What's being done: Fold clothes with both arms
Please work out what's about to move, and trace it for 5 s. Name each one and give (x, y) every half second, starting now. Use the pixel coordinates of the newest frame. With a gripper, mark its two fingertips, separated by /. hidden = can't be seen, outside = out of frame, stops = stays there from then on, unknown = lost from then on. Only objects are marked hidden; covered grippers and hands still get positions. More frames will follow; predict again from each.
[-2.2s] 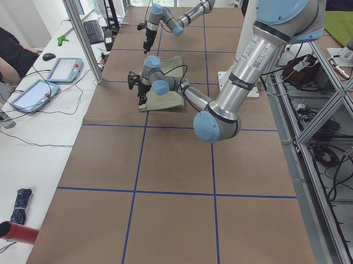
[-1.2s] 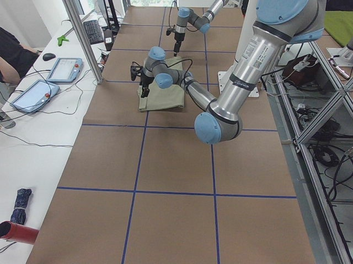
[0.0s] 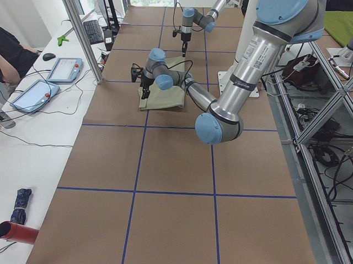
olive green shirt: (163, 84) (173, 78) (182, 73) (191, 67) (191, 67) (191, 67) (191, 67) (190, 68) (190, 68) (186, 71) (180, 74)
robot's left gripper: (143, 99)/(142, 88) (144, 99)/(142, 87) (145, 99)/(144, 87) (147, 98)/(146, 87) (167, 93)/(165, 82) (196, 92)/(192, 82) (200, 93)/(195, 84) (197, 93)/(194, 86) (195, 91)/(194, 90) (182, 91)/(181, 90) (162, 88)/(162, 87)
robot's right gripper: (185, 57)/(185, 57) (199, 53)/(199, 53) (220, 52)/(220, 52) (229, 53)/(228, 51) (213, 51)/(213, 48) (197, 46)/(199, 44) (195, 45)/(197, 43) stops

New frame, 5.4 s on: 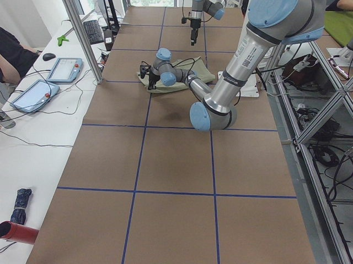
olive green shirt: (176, 76) (170, 77) (167, 77) stops
robot's left gripper: (150, 89)/(150, 88) (138, 85)/(138, 84) (132, 82)/(132, 81) (127, 84)/(128, 75) (131, 90)/(132, 79) (144, 93)/(144, 81) (151, 89)/(152, 76) stops
robot's right gripper: (193, 46)/(195, 44) (193, 46)/(195, 44) (193, 46)/(195, 44) (191, 46)/(193, 44) (189, 50)/(191, 47) (189, 62)/(190, 55) (194, 68)/(194, 60) stops

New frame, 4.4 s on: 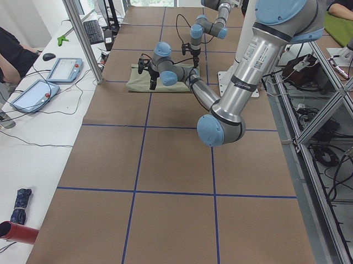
robot's right gripper: (196, 68)/(195, 59) (195, 66)/(195, 58) (195, 65)/(194, 57) (193, 62)/(192, 53) (188, 58)/(187, 50) (182, 62)/(181, 54) (180, 65)/(178, 57) (182, 66)/(180, 58) (185, 66)/(182, 59) stops

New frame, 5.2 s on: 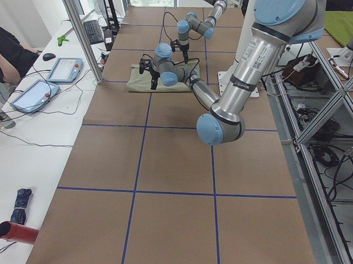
robot's left gripper: (152, 89)/(153, 77) (152, 87)/(154, 75) (153, 86)/(154, 74) (152, 82)/(153, 70) (152, 81)/(153, 69) (152, 80)/(153, 68) stops
robot's right gripper: (187, 63)/(185, 55) (185, 59)/(184, 51) (180, 62)/(179, 55) (183, 67)/(181, 59) (185, 67)/(183, 60) (184, 65)/(182, 58) (181, 62)/(180, 54) (177, 58)/(176, 50) (177, 64)/(176, 56) (178, 66)/(176, 59) (174, 70)/(171, 64)

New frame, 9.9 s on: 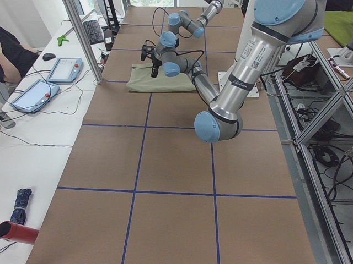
robot's left gripper: (152, 76)/(154, 64) (152, 76)/(154, 64) (152, 77)/(154, 64) (152, 77)/(154, 64) (152, 77)/(154, 64) (152, 77)/(154, 64) (151, 76)/(153, 63) (151, 75)/(153, 63) (151, 75)/(153, 62) (154, 76)/(155, 63) (178, 81)/(176, 69)
robot's right gripper: (174, 61)/(174, 60) (175, 59)/(174, 56) (168, 60)/(166, 53) (158, 64)/(156, 56) (155, 66)/(153, 58) (155, 66)/(153, 58) (156, 66)/(154, 58) (154, 62)/(153, 54) (152, 56)/(151, 49) (151, 54)/(150, 47) (165, 50)/(164, 44)

